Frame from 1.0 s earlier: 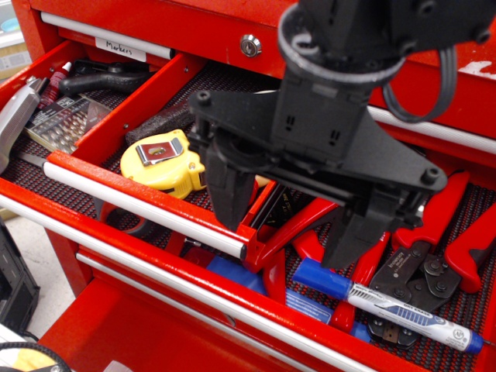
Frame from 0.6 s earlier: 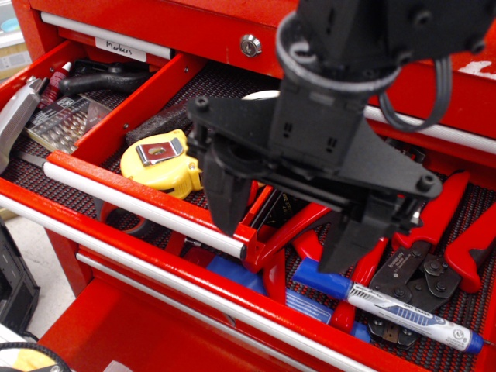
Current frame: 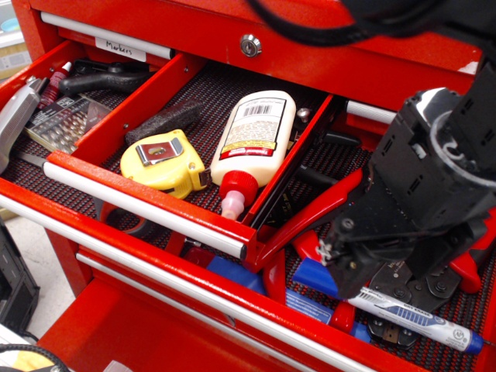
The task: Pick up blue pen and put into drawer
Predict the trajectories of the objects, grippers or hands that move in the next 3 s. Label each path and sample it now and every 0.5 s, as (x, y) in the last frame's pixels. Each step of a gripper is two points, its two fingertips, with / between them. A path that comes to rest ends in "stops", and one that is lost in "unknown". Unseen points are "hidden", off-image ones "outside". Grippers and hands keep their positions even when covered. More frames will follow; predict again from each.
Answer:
blue and white marker pen: (388, 307) (388, 307) (388, 307) (379, 302) (364, 294) (315, 181) (260, 119)
black robot gripper: (346, 298)/(417, 278) (364, 301)/(405, 269) (369, 324)/(395, 283) (367, 314)/(383, 288) (354, 301)/(370, 284) (299, 191)/(324, 176) (239, 129)/(273, 126)

